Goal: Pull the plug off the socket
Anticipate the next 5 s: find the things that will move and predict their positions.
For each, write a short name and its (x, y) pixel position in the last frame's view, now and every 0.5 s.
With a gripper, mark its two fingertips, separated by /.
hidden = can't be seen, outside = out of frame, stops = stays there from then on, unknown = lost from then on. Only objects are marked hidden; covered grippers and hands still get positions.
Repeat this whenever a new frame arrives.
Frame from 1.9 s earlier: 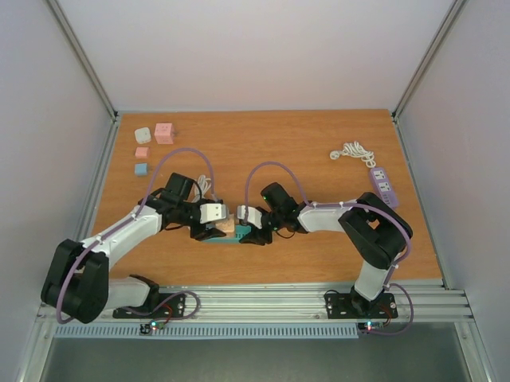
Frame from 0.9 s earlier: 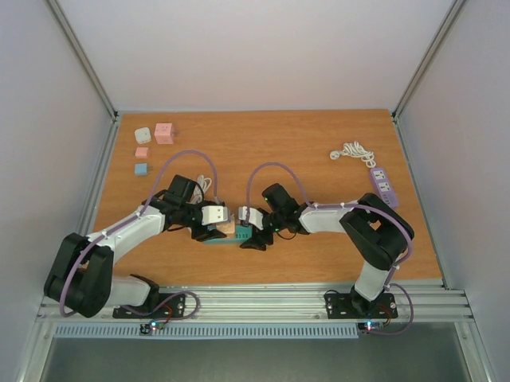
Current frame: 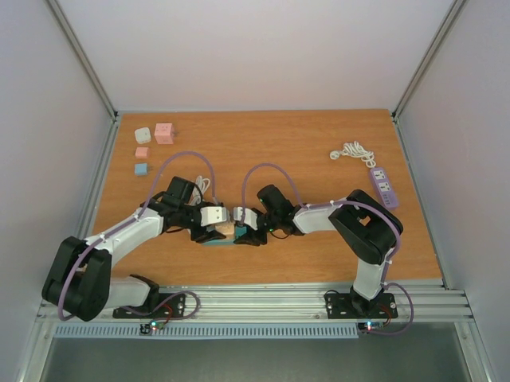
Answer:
beige cube plug: (226, 228) (224, 229) (224, 230) (224, 228) (223, 228) (222, 223) (214, 203) (198, 179) (181, 161) (172, 155) (170, 156)
robot's left gripper: (226, 219)/(226, 237) (225, 220)/(225, 238) (225, 220)/(225, 239) (225, 220)/(226, 238) (225, 220)/(225, 238) (223, 214)/(223, 233) (216, 196)/(219, 214) (184, 165)/(194, 175) (166, 152)/(177, 154) (163, 155)/(173, 153) (157, 155)/(172, 151)
robot's right gripper: (236, 243)/(232, 229) (235, 245)/(231, 230) (235, 245)/(231, 230) (235, 245)/(231, 231) (235, 245)/(231, 230) (235, 245)/(231, 230) (240, 244)/(236, 229) (243, 246)/(239, 222) (242, 240)/(238, 212) stops

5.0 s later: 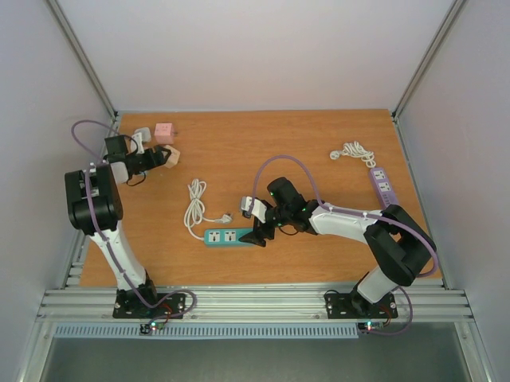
beige cube plug: (170, 156) (167, 157) (160, 158) stops
teal power strip: (229, 237) (229, 237) (229, 237) (229, 237) (230, 236) (243, 225) (278, 209) (312, 201) (340, 200) (352, 204) (353, 206)
robot's left gripper: (156, 155)/(171, 151) (150, 152)/(165, 149) (143, 142)/(161, 142) (140, 139)/(165, 144) (143, 139)/(167, 145) (144, 143)/(168, 149) (144, 144)/(168, 151) (144, 144)/(168, 151) (145, 144)/(169, 151) (152, 148)/(176, 156) (147, 133)/(173, 145)
robot's right gripper: (243, 242)/(239, 214) (243, 242)/(239, 214) (242, 240)/(238, 212) (229, 247)/(222, 220) (228, 248)/(223, 227) (240, 231)/(239, 217) (272, 214)/(275, 201) (304, 205)/(310, 193) (337, 202)/(345, 193) (343, 208)/(356, 196) (339, 169)/(356, 152)

